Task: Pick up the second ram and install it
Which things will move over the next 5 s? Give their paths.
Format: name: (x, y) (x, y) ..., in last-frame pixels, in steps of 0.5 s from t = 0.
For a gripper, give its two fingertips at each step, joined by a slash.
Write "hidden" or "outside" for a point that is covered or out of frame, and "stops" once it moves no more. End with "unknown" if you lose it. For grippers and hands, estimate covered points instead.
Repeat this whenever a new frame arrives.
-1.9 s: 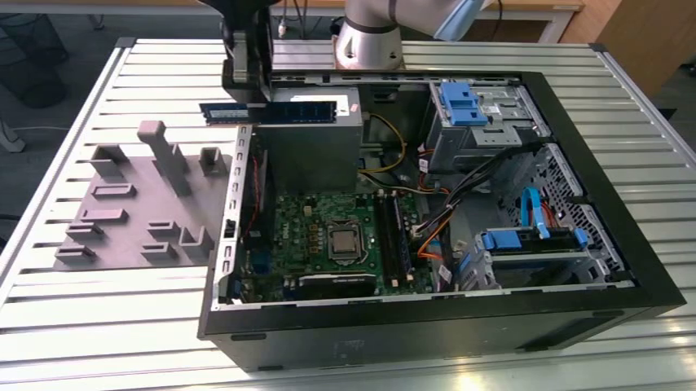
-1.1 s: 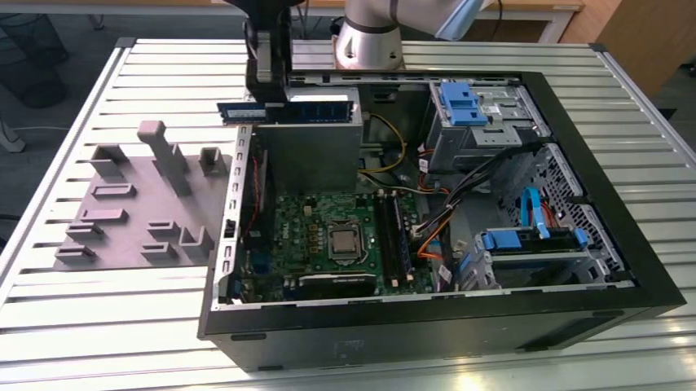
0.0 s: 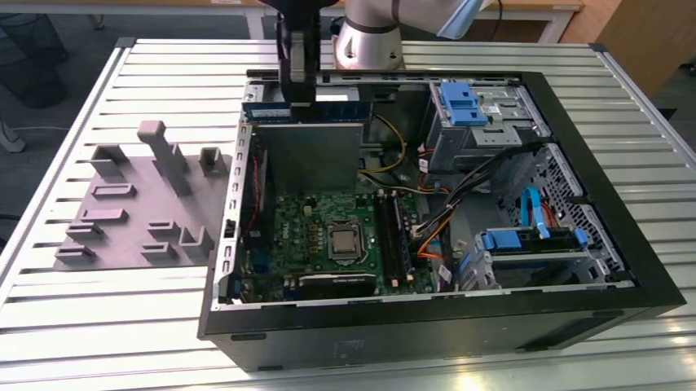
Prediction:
blue RAM stick: (308, 112) (320, 112) (331, 112) (343, 112) (355, 112) (365, 112) (372, 112) (377, 112) stops
gripper: (301, 117)/(301, 120) (312, 117)/(312, 119) (323, 117)/(323, 119) (334, 116)/(335, 119) (346, 116)/(346, 119) (358, 116)/(359, 119) (366, 116)/(366, 118) (367, 116)/(367, 118) stops

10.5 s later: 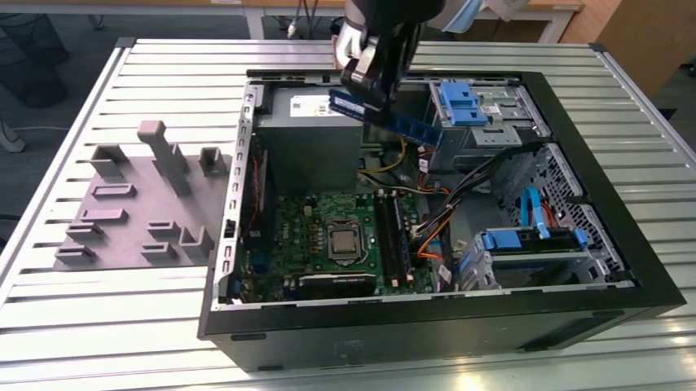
blue RAM stick: (384, 119) (384, 121) (384, 123) (384, 124) (384, 125) (384, 127) (384, 128) (384, 129) stops

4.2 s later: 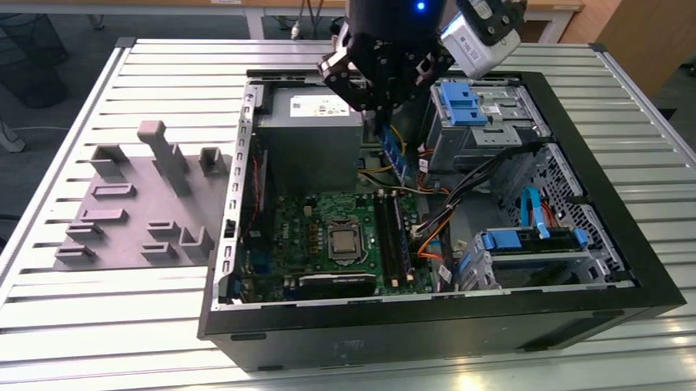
blue RAM stick: (384, 131) (384, 133) (384, 135) (384, 138) (384, 141) (384, 145) (385, 148) (385, 152) (386, 156) (386, 159) (385, 161)
gripper: (377, 131)/(374, 131) (378, 132)/(375, 132) (378, 134)/(375, 134) (379, 138)/(375, 138) (379, 141)/(376, 141) (380, 142)/(377, 142) (381, 146)/(378, 146) (382, 151)/(378, 151) stops

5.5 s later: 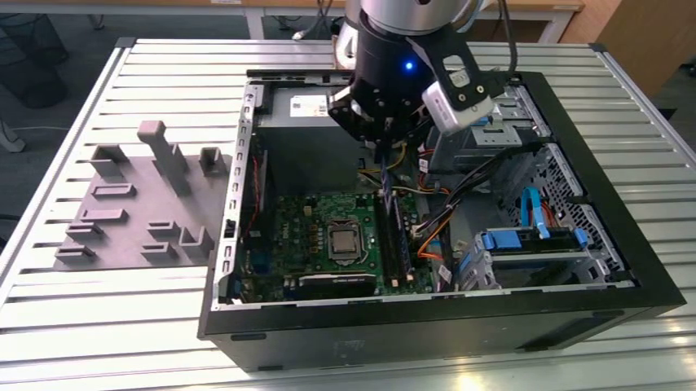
blue RAM stick: (385, 164) (386, 171) (386, 177) (386, 182) (386, 185) (386, 188) (385, 193) (384, 198) (384, 203) (385, 207) (386, 211)
gripper: (379, 160)/(376, 160) (381, 164)/(378, 164) (381, 171)/(378, 171) (381, 176)/(378, 176) (380, 178)/(377, 178) (380, 180)/(377, 180) (379, 184)/(376, 184) (379, 188)/(376, 188) (380, 192)/(377, 192) stops

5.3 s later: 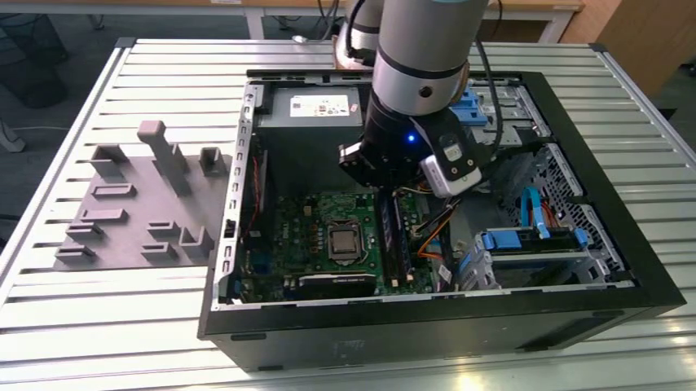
blue RAM stick: (386, 213) (386, 216) (386, 218) (386, 220) (386, 222) (387, 225) (387, 229) (388, 232) stops
gripper: (382, 199)/(379, 199) (381, 203)/(378, 203) (381, 205)/(378, 205) (381, 206)/(378, 206) (381, 207)/(378, 207) (382, 211)/(379, 211) (382, 216)/(379, 216) (384, 219)/(382, 219) stops

